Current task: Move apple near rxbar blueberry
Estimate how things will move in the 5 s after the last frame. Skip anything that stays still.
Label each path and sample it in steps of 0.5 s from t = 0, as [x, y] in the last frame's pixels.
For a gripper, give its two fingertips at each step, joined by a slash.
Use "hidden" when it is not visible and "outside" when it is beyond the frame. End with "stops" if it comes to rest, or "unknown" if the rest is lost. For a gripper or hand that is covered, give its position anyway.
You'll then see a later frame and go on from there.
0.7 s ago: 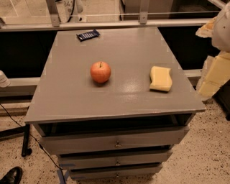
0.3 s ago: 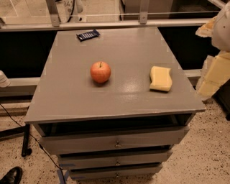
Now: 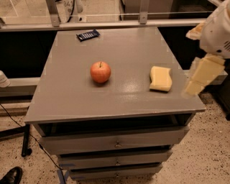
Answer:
red apple: [101, 72] [101, 72] [101, 72] [101, 72] [100, 72] [98, 74] [99, 71] [104, 64] [106, 59] [107, 52] [109, 37]
robot gripper: [185, 95]/[187, 35] [152, 88]/[159, 41] [127, 86]/[139, 47] [106, 87]/[123, 53] [92, 87]/[110, 58] [86, 84]/[99, 65] [90, 77]/[98, 65] [96, 69]/[103, 57] [98, 64]/[105, 53] [99, 56]/[106, 46] [101, 41]/[108, 32]

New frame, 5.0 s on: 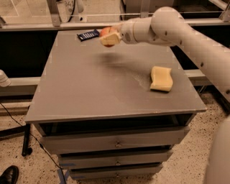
red apple: [109, 37] [107, 29] [103, 26] [99, 27] [100, 31] [99, 33] [98, 35] stops
robot gripper: [101, 41]/[108, 32] [99, 33]/[106, 24] [95, 30]/[102, 22] [92, 31]/[98, 24] [92, 34]/[99, 27] [91, 37]/[98, 29] [90, 38]/[97, 31] [90, 40]/[96, 32] [90, 41]/[98, 32] [90, 42]/[101, 30] [91, 43]/[106, 26]

